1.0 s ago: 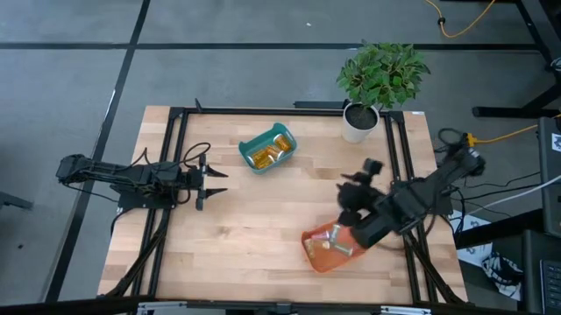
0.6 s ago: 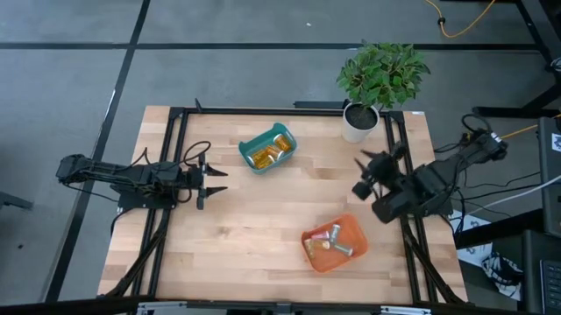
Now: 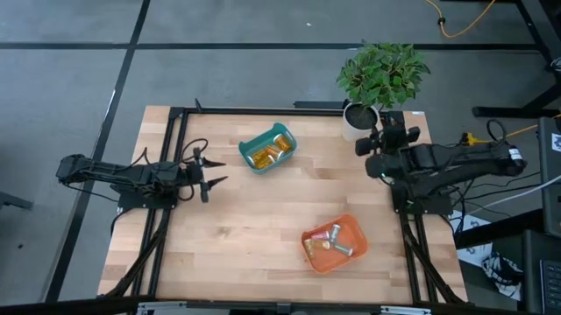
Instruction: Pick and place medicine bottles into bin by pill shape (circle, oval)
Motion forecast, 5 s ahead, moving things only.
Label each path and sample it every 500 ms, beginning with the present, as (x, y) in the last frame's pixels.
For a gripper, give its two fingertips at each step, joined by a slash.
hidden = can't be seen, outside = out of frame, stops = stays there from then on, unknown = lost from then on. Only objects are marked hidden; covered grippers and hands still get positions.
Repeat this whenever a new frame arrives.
robot's right gripper: (372, 122)/(381, 120) (333, 119)/(338, 114) (344, 130)/(348, 124) (352, 135)/(356, 129) (352, 135)/(356, 129) (354, 144)/(356, 138) (354, 154)/(356, 147) (355, 158)/(356, 150) (352, 171)/(352, 163) stops

